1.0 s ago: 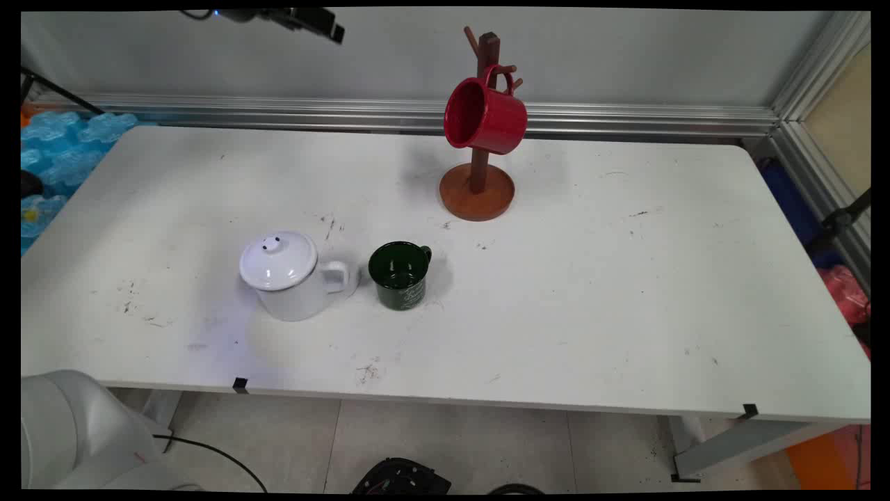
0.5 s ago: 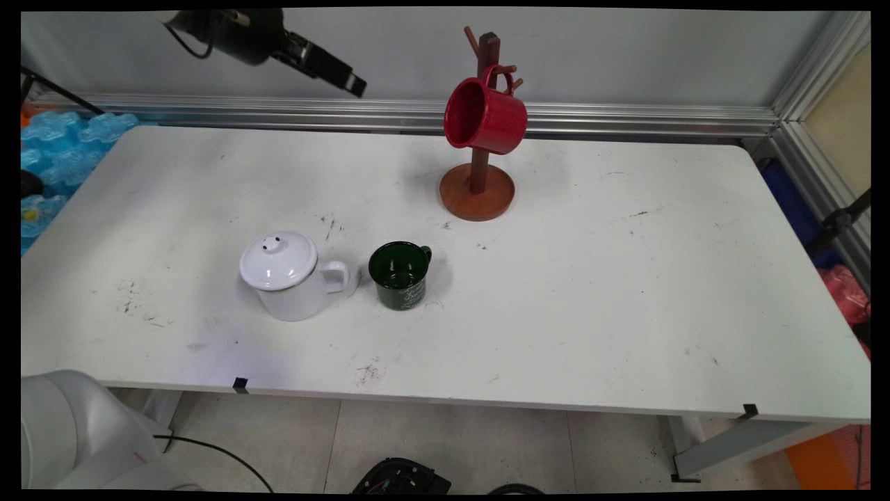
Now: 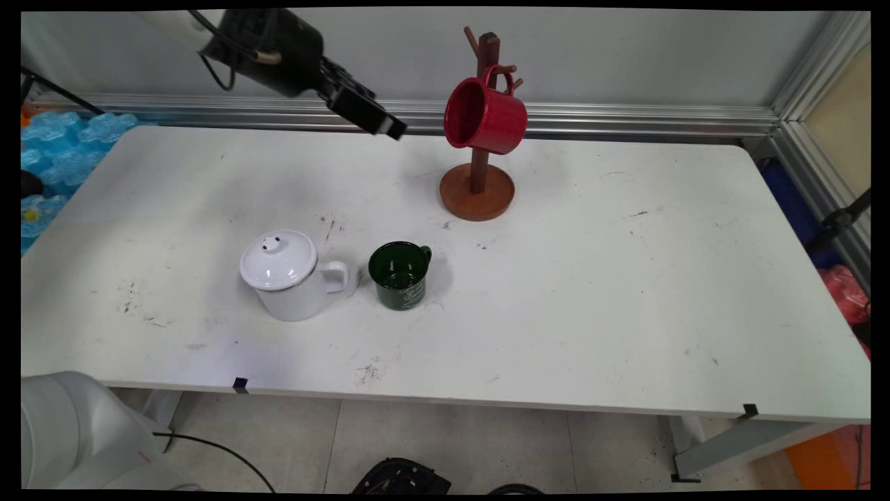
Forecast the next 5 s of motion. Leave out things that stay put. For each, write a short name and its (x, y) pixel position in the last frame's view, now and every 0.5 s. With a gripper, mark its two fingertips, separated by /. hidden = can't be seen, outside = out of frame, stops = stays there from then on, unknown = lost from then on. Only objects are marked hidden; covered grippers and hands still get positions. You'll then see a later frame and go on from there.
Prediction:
red mug: (485, 114) (485, 114) (485, 114) (485, 114) (485, 114) (486, 114) (490, 113) (498, 110) (508, 113) (494, 127) (461, 142)
black robot gripper: (402, 132)/(374, 97) (444, 152)/(419, 111) (474, 161)/(451, 117) (499, 163)/(474, 118) (512, 161)/(487, 117) (511, 148)/(497, 127) (509, 140)/(505, 133) (517, 137)/(513, 130) (526, 142)/(522, 134) (509, 157)/(506, 149) (473, 173)/(470, 164)

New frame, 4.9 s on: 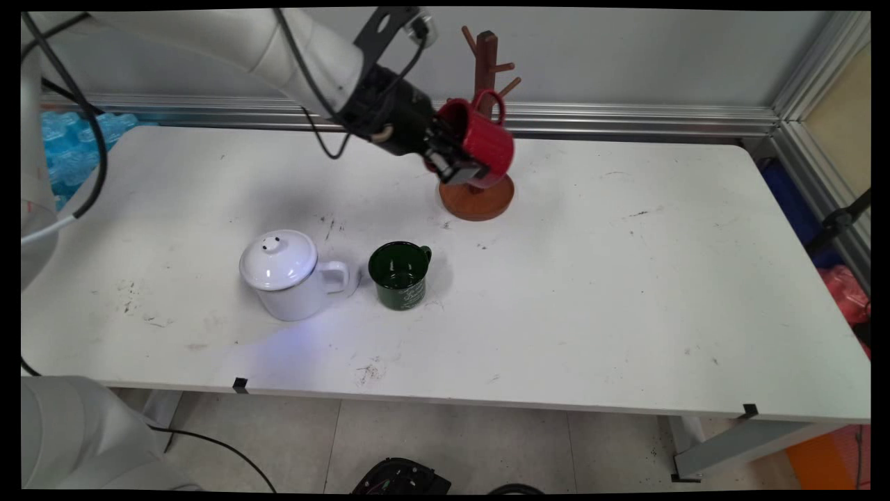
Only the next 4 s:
red mug: (471, 142) (432, 143) (392, 144) (358, 148) (347, 167) (352, 186) (358, 196) (364, 199) (367, 200)
black robot gripper: (484, 173)/(481, 164) (441, 174)/(439, 165) (399, 175)/(397, 166) (361, 179)/(360, 170) (346, 196)/(346, 187) (351, 213)/(351, 204) (356, 224)/(356, 210) (362, 229)/(360, 209) (366, 232)/(363, 207)

